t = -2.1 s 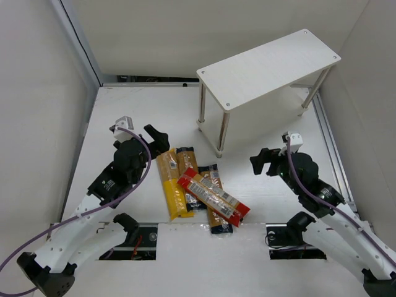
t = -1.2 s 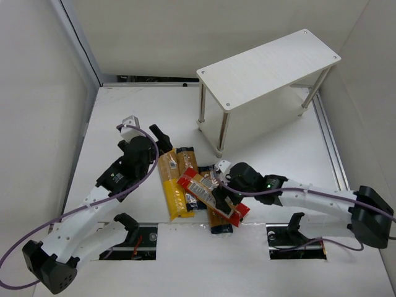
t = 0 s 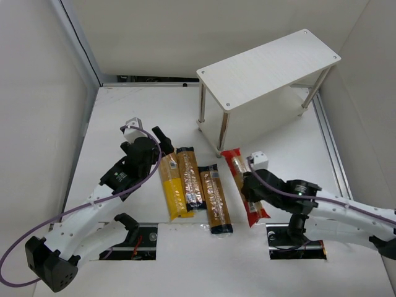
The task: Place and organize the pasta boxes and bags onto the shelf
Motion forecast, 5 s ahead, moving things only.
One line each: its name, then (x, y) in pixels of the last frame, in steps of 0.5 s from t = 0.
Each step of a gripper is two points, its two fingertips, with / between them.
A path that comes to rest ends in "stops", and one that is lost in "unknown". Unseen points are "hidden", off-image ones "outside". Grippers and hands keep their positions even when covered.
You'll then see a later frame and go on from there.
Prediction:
red spaghetti bag: (246, 187) (264, 159) (265, 134) hidden hidden (272, 104) stops
spaghetti bag with dark blue ends: (215, 199) (215, 199) (215, 199) (215, 199) (215, 199) (215, 199) (215, 199) (215, 199) (216, 198) (221, 197) (243, 190)
robot's left gripper: (148, 148)/(169, 139) (154, 149)/(175, 141) (155, 150)/(177, 143) (155, 151)/(176, 143) (155, 151)/(176, 143) (156, 148)/(178, 140) (160, 153)/(181, 145) (155, 162)/(176, 152) (143, 162)/(162, 149) stops
robot's right gripper: (242, 189)/(247, 188) (255, 161)/(261, 160) (263, 128)/(268, 126) (273, 111)/(277, 109) (272, 103)/(284, 98) (261, 111)/(280, 106) (254, 153)/(276, 154) (215, 198)/(232, 190) (208, 203)/(226, 195) (211, 202)/(227, 195) (229, 198)/(234, 196)

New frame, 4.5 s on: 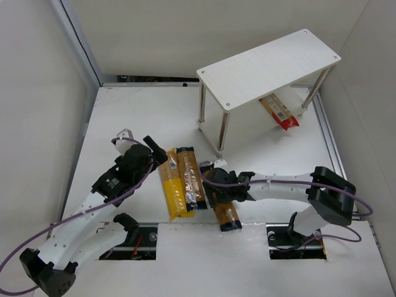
spaghetti bag with dark blue ends: (220, 197) (242, 190) (262, 177) (259, 131) (247, 118) (243, 116) (239, 115) stops
spaghetti bag with dark blue ends: (191, 179) (191, 179) (191, 179) (191, 179) (191, 179) (191, 179) (191, 179) (191, 179) (192, 179) (194, 174) (199, 160)
robot's left gripper: (144, 163)/(163, 151) (145, 164)/(164, 151) (151, 156)/(171, 145) (154, 155)/(174, 145) (153, 155)/(173, 145) (152, 155)/(172, 144) (152, 158)/(172, 147) (153, 164)/(173, 153) (154, 167)/(173, 156) stops
robot's right gripper: (211, 202)/(229, 195) (224, 197)/(230, 195) (259, 178)/(266, 178) (254, 130)/(259, 127) (246, 117)/(251, 114) (238, 111)/(249, 107) (234, 130)/(253, 126) (201, 192)/(218, 181) (183, 185)/(201, 175) (189, 183)/(201, 178) (205, 180)/(210, 177)

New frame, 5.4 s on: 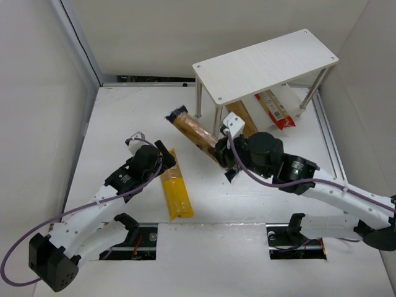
spaghetti bag with dark blue ends: (204, 144) (286, 47) (292, 46) (295, 48) stops
yellow spaghetti bag: (174, 184) (174, 184) (174, 184) (174, 184) (174, 184) (174, 184) (176, 183) (180, 178) (170, 130) (220, 55) (241, 49)
robot's left gripper: (154, 168)/(173, 157) (154, 169)/(174, 159) (155, 166)/(175, 156) (156, 164)/(176, 154) (159, 176)/(178, 167) (163, 184)/(182, 175) (166, 181)/(179, 177) (176, 176)/(180, 175) (165, 136)/(169, 136) (218, 52)/(223, 50) (238, 46)/(241, 43)
robot's right gripper: (209, 147)/(215, 141) (292, 48)/(301, 44) (287, 50)/(308, 35) (307, 39)/(340, 28) (278, 117)/(301, 116) (278, 130)/(302, 130) (286, 132)/(311, 134) (288, 134)/(313, 135) (287, 136)/(312, 137) (282, 148)/(304, 152) (287, 150)/(310, 157)

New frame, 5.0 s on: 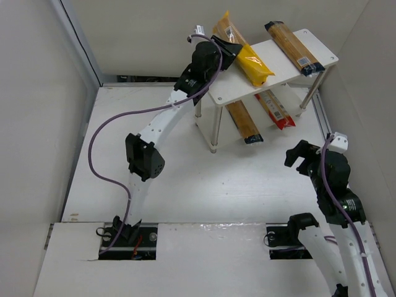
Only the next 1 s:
robot's left gripper: (238, 48)/(240, 45) (220, 42)/(237, 28) (165, 100)/(188, 91)
robot's right gripper: (288, 150)/(310, 157) (287, 149)/(310, 157) (297, 146)/(321, 154)

